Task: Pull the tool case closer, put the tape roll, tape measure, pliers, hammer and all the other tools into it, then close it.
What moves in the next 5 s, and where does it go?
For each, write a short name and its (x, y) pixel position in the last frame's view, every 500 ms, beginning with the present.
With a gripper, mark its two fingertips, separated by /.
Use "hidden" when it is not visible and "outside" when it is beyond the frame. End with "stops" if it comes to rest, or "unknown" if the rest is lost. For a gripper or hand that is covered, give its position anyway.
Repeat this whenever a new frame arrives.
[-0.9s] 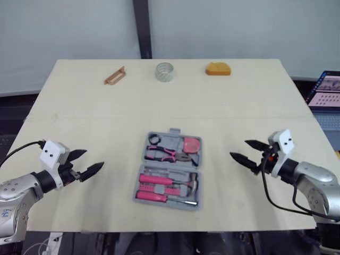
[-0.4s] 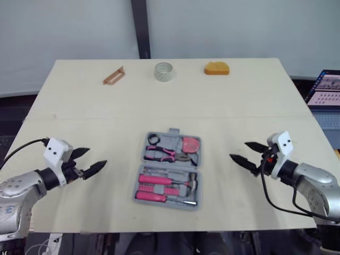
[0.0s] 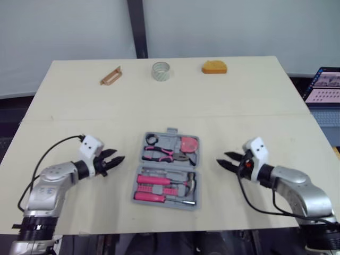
gray tool case: (167, 169) (167, 169) (170, 172) (169, 178) (169, 182) (170, 186) (171, 189) stops
left gripper: (125, 157)/(117, 150) (136, 161)/(134, 159) (144, 166)/(143, 165) (140, 177)/(139, 175) (139, 182)/(138, 180) (140, 185)/(138, 184) (140, 189)/(139, 187) (137, 189)/(135, 187) (139, 201)/(138, 199) (143, 213)/(142, 212) (143, 214)/(142, 213)
right gripper: (216, 160)/(224, 153) (203, 168)/(206, 166) (197, 170)/(198, 169) (196, 176)/(197, 175) (196, 179)/(198, 178) (197, 182)/(198, 181) (197, 185)/(199, 184) (200, 174)/(207, 168) (196, 164)/(203, 161) (186, 158)/(191, 162) (184, 157)/(188, 160)

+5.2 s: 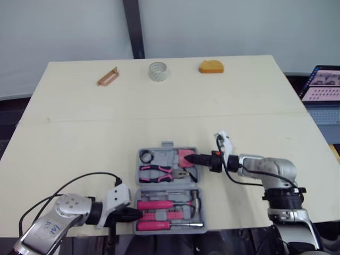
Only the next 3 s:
gray tool case: (169, 189) (168, 188) (167, 188) (165, 191) (166, 197) (170, 206) (170, 208)
left gripper: (143, 215)/(142, 213) (145, 213)/(144, 211) (147, 211)/(146, 209) (148, 209)/(147, 207) (128, 207)/(127, 205) (112, 188)/(109, 184) (107, 177)/(96, 165)
right gripper: (184, 157)/(188, 160) (183, 156)/(188, 157) (183, 156)/(188, 154) (182, 161)/(190, 150) (187, 177)/(190, 162) (197, 192)/(197, 175) (220, 170)/(226, 155)

